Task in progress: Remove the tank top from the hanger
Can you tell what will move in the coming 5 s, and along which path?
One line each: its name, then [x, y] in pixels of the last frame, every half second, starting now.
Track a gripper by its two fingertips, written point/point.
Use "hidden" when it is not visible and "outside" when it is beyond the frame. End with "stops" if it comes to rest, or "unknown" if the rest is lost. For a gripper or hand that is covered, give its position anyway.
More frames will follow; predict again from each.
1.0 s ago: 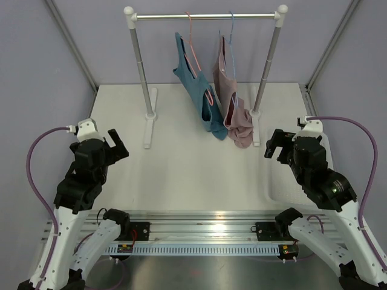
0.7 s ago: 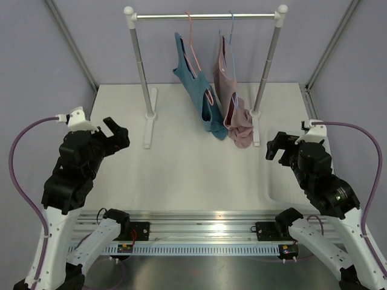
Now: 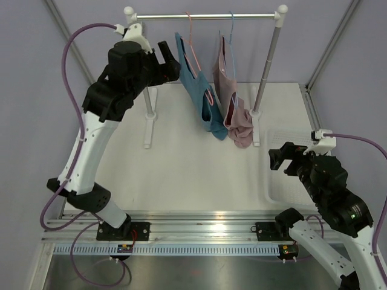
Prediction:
blue tank top: [201, 95] [201, 95] [203, 99] [196, 104] [170, 125] [168, 166] [170, 169] [171, 167] [172, 166] [177, 168] [192, 173]
pink hanger: [197, 63] [197, 63] [190, 63] [177, 61] [160, 87] [166, 142] [168, 152] [166, 153] [167, 137] [173, 106] [166, 86]
robot's left gripper: [156, 70]/[179, 65] [181, 59]/[199, 56] [188, 58]/[188, 58] [176, 48]/[177, 48] [156, 80]/[157, 80] [166, 140]/[166, 140] [167, 149]/[167, 149] [166, 150]/[166, 150] [154, 151]/[155, 151] [178, 103]/[178, 103] [163, 96]/[164, 96]
robot's right gripper: [271, 150]/[294, 152] [271, 158]/[293, 159] [264, 163]/[284, 162] [260, 162]/[280, 161] [246, 161]/[263, 156] [215, 141]/[227, 138] [196, 144]/[206, 141] [200, 135]/[200, 135] [212, 125]/[212, 125] [211, 142]/[211, 142] [214, 160]/[214, 160]

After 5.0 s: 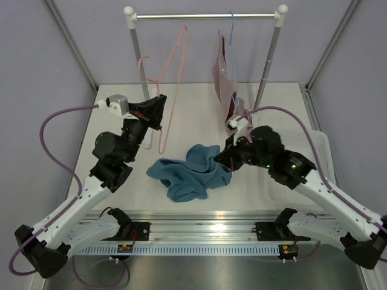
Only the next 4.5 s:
blue tank top: [192, 173] [191, 179] [191, 179] [191, 179] [189, 179] [197, 174] [229, 165] [273, 170] [289, 173] [290, 174]
pink hanger: [167, 86] [157, 86] [163, 79] [177, 59] [182, 58] stops
robot's left gripper: [165, 95]/[165, 95] [156, 89]/[156, 89] [163, 62]/[163, 62] [177, 52]/[177, 51] [164, 68]/[186, 65] [118, 103]/[141, 94] [108, 125]/[132, 117] [101, 135]/[127, 129] [100, 141]/[125, 135] [84, 155]/[110, 147]
robot's right gripper: [216, 158]/[216, 158] [205, 174]/[222, 165] [197, 176]/[213, 168] [190, 184]/[204, 174] [186, 189]/[202, 178] [196, 179]/[196, 179] [242, 152]/[242, 152] [299, 146]/[301, 146] [282, 137]/[309, 143] [295, 144]/[324, 150]

